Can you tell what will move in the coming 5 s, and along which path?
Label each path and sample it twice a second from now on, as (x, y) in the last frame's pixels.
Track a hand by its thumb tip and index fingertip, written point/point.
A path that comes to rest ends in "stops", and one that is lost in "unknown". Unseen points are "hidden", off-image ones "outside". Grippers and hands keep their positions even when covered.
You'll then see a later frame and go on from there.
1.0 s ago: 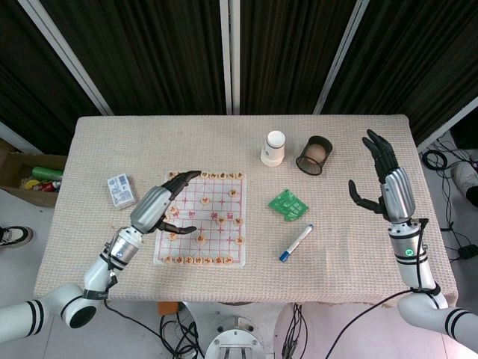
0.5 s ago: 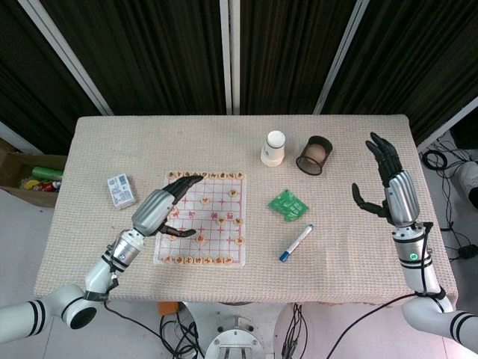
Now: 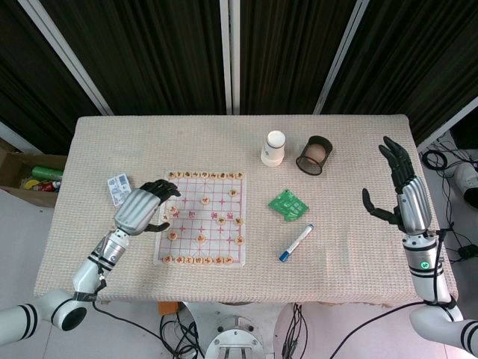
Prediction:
round wooden chess piece: (165, 227) (165, 227) (165, 227) (165, 227) (165, 227) (165, 227) (164, 227) (165, 222) (166, 218) stops
left robot hand: (170, 224)/(180, 195) (158, 228)/(166, 209) (157, 231)/(164, 217) (156, 233)/(165, 219) (161, 233)/(169, 219) (161, 233)/(168, 221) (161, 231)/(167, 223) (163, 228)/(168, 218) (163, 223)/(168, 213) (163, 221)/(170, 211) (152, 218)/(162, 199)
right robot hand: (364, 188)/(379, 145) (379, 198)/(396, 156) (385, 201)/(404, 159) (384, 201)/(403, 160) (383, 201)/(402, 161) (385, 200)/(404, 160) (387, 200)/(405, 161) (389, 200)/(407, 161) (391, 199)/(409, 160) (393, 198)/(410, 159) (399, 201)/(417, 162)

